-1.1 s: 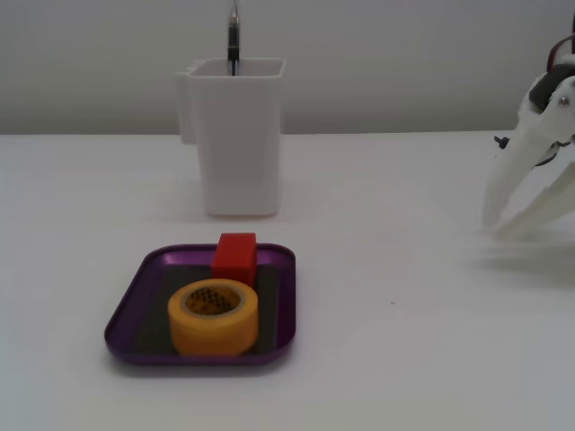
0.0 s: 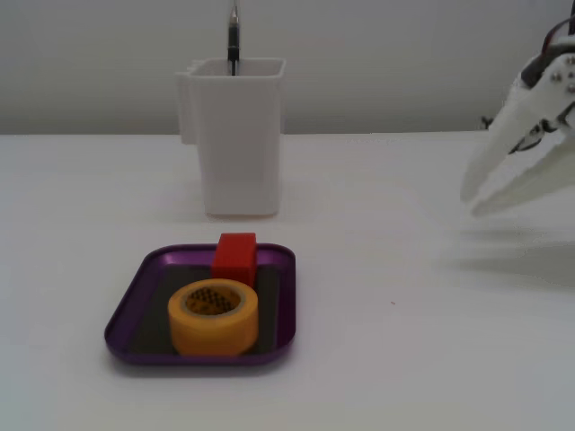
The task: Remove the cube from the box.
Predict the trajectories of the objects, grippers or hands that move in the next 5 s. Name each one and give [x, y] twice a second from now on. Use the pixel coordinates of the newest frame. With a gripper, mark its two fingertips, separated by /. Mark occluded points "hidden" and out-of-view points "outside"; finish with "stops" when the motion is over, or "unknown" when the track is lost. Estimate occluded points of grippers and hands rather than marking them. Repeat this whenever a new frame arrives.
red cube: [234, 264] [234, 264] [234, 264] [235, 264] [240, 264] [263, 214] [341, 135] [405, 243] [399, 264] stops
white robot gripper: [465, 199]/[474, 214] [438, 52]/[458, 86] [291, 140]/[359, 173] [203, 235]/[277, 254] [210, 272]/[279, 285] [233, 220]/[286, 231] [308, 141]/[364, 150] [373, 251]/[427, 247] [367, 267]/[424, 267] [370, 232]/[434, 255] [380, 115]/[438, 156]

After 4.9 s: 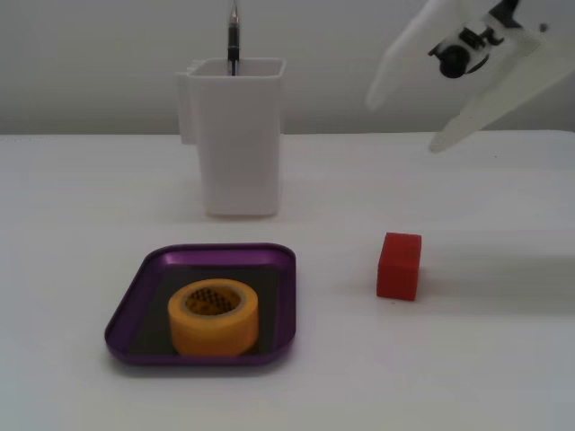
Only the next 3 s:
white robot gripper: [372, 107]/[433, 149] [412, 149]/[458, 182] [453, 191]/[484, 215] [493, 233]/[509, 248] stops

